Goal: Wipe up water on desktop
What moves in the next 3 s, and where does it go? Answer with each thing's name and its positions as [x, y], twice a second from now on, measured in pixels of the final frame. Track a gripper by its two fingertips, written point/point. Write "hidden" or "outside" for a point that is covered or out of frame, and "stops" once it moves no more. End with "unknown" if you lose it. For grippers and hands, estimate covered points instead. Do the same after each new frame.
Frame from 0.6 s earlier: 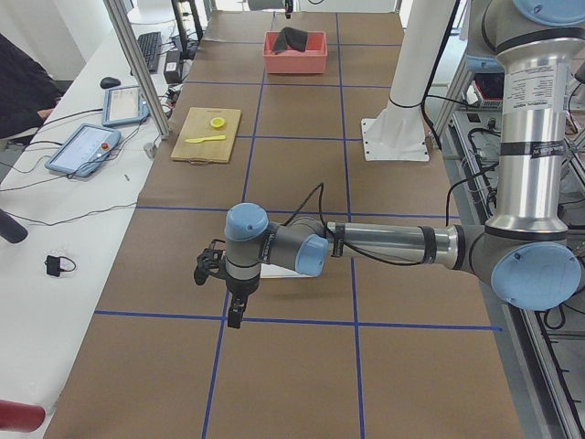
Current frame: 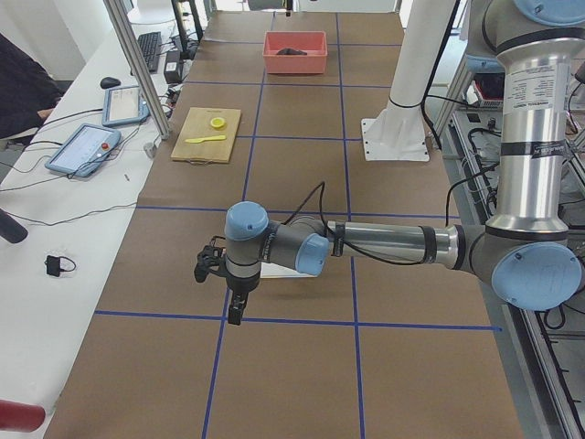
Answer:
robot's left gripper: [237, 322]/[245, 292] [244, 323]/[251, 290] [258, 337]/[262, 302] [255, 333]/[258, 299] [252, 329]/[255, 295] stops

